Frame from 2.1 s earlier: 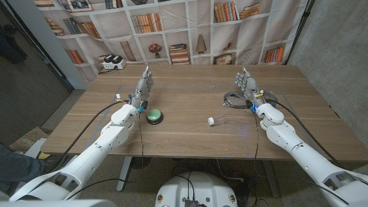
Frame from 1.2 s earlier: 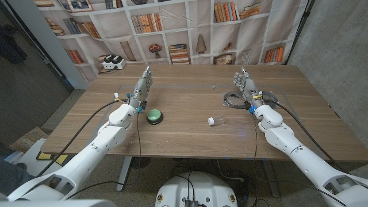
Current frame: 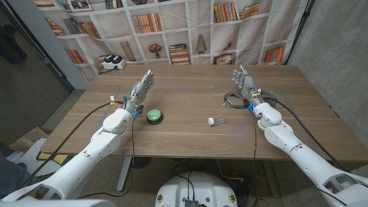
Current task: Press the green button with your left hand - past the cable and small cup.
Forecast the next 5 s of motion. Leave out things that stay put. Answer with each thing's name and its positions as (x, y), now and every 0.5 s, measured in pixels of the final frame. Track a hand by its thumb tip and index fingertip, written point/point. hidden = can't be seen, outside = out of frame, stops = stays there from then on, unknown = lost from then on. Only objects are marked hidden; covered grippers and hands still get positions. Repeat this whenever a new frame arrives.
left robot hand: (149, 70)/(152, 72) (148, 73)/(151, 74) (147, 75)/(150, 75) (148, 78)/(148, 77) (148, 81)/(147, 78) (150, 85)/(146, 79) (152, 89)/(146, 80) (151, 91)/(143, 82) (150, 95)/(141, 85) (151, 99)/(140, 88) (152, 101)/(141, 90)

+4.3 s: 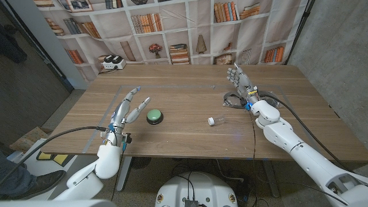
left robot hand: (150, 98)/(140, 87) (151, 100)/(141, 89) (152, 103)/(141, 91) (153, 106)/(141, 93) (154, 107)/(142, 94) (155, 108)/(143, 97) (155, 109)/(143, 98) (155, 110)/(144, 100) (156, 112)/(145, 101) (158, 113)/(147, 103) (160, 114)/(149, 105)

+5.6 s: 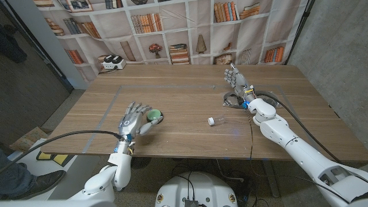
robot's left hand: (157, 112) (159, 114) (160, 115) (160, 117) (160, 118) (161, 120) (162, 121) (162, 122) (160, 121) (159, 118) (158, 114)

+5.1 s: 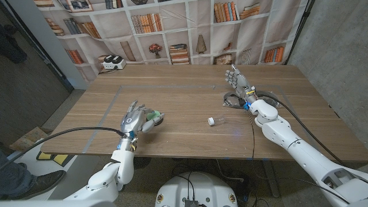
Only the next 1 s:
left robot hand: (164, 114)/(155, 112) (163, 110)/(152, 106) (161, 107)/(151, 102)

